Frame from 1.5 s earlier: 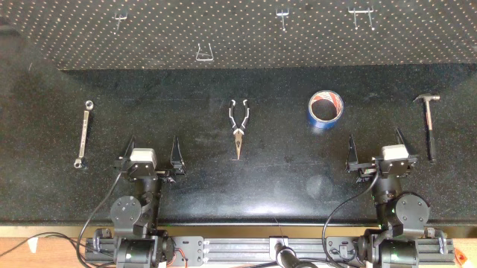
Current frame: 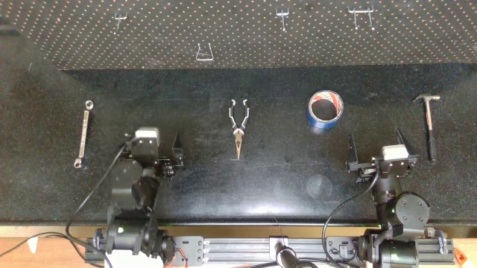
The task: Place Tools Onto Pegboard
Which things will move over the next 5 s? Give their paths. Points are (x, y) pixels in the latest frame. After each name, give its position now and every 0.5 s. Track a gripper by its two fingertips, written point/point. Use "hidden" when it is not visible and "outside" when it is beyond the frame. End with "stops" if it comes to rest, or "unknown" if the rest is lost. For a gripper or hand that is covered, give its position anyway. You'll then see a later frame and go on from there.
silver ring wrench: (84, 134) (84, 134) (84, 134) (84, 134) (84, 134) (84, 134) (84, 134) (83, 134) (78, 132) (92, 111) (115, 82)
left gripper: (134, 134)/(177, 132) (98, 143)/(138, 141) (61, 151)/(98, 151) (58, 147)/(92, 148) (66, 136)/(97, 136) (74, 125)/(97, 126) (81, 124)/(92, 125) (81, 124)/(88, 125) (74, 123)/(82, 123) (87, 103)/(96, 103) (110, 74)/(119, 73)

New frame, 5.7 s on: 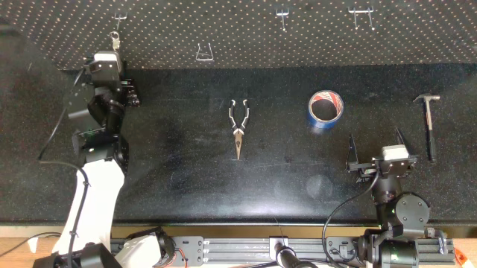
silver ring wrench: (120, 69) (122, 63) (128, 52) (133, 42) stops
left gripper: (115, 62)/(124, 61) (117, 57)/(126, 56) (106, 74)/(134, 70) (112, 95)/(154, 91) (184, 136)/(223, 136) (217, 114)/(253, 114) (225, 113)/(258, 113) (227, 114)/(255, 114) (228, 114)/(251, 114) (227, 111)/(248, 111) (224, 106)/(245, 106)

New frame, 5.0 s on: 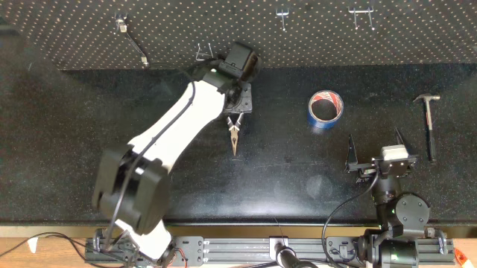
black and white needle-nose pliers: (235, 121) (186, 96) (172, 63) (191, 46) (201, 51) stops
left gripper: (224, 106)/(245, 106) (175, 79)/(197, 77) (161, 45)/(184, 39) (180, 27)/(203, 23) (191, 38)/(212, 37) (185, 43)/(219, 43) (141, 95)/(182, 91) (130, 116)/(172, 112) (130, 127)/(172, 124) (130, 136)/(171, 134) (130, 136)/(172, 134)
right gripper: (351, 133)/(397, 127) (351, 133)/(397, 127) (351, 133)/(397, 127) (351, 133)/(397, 127) (351, 133)/(397, 127) (351, 133)/(397, 127) (351, 133)/(397, 127) (351, 133)/(397, 127) (351, 133)/(397, 127) (351, 132)/(396, 126) (349, 125)/(394, 118)

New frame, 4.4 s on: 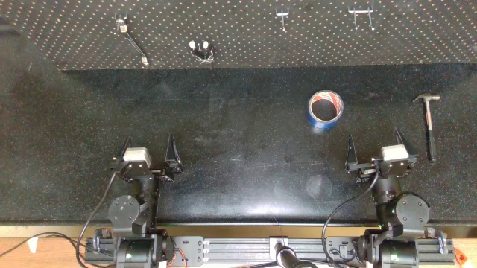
blue tape roll: (325, 109) (325, 109) (325, 109) (325, 109) (325, 109) (325, 109) (325, 109) (324, 101) (323, 90) (301, 66) (288, 45)
right gripper: (351, 133)/(397, 127) (350, 126)/(395, 119) (348, 119)/(393, 111) (347, 112)/(391, 103) (314, 111)/(356, 106) (300, 116)/(338, 112) (302, 117)/(337, 114) (304, 109)/(338, 106) (306, 99)/(338, 97) (282, 75)/(313, 72) (267, 57)/(296, 54)

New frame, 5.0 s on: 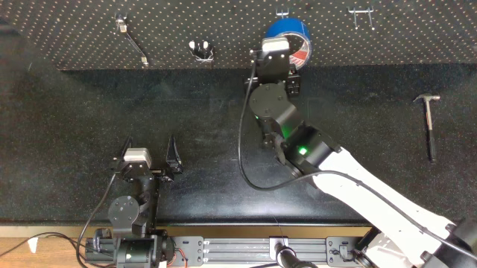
blue tape roll: (288, 45) (290, 39) (293, 34) (290, 30) (283, 28) stops
right gripper: (267, 57)/(296, 54) (266, 51)/(294, 48) (265, 46)/(292, 43) (261, 42)/(293, 37) (257, 40)/(298, 32) (274, 58)/(315, 49) (308, 98)/(351, 90) (375, 126)/(417, 128) (416, 142)/(456, 147) (416, 143)/(453, 142) (411, 140)/(439, 135)

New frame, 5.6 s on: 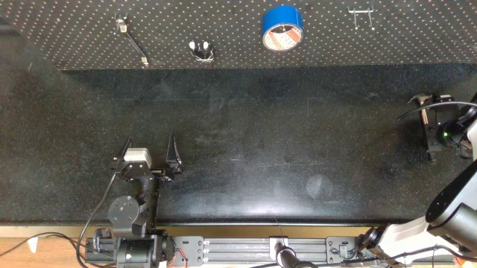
claw hammer with black handle: (426, 125) (434, 83) (374, 52) (365, 48) (362, 40) (359, 33) stops
right gripper: (424, 136)/(432, 135) (425, 106)/(433, 108) (370, 74)/(379, 75) (362, 69)/(370, 69) (355, 69)/(373, 70) (351, 79)/(380, 81) (351, 111)/(389, 112) (348, 130)/(391, 128) (343, 135)/(385, 129) (340, 136)/(381, 129) (338, 136)/(379, 129)

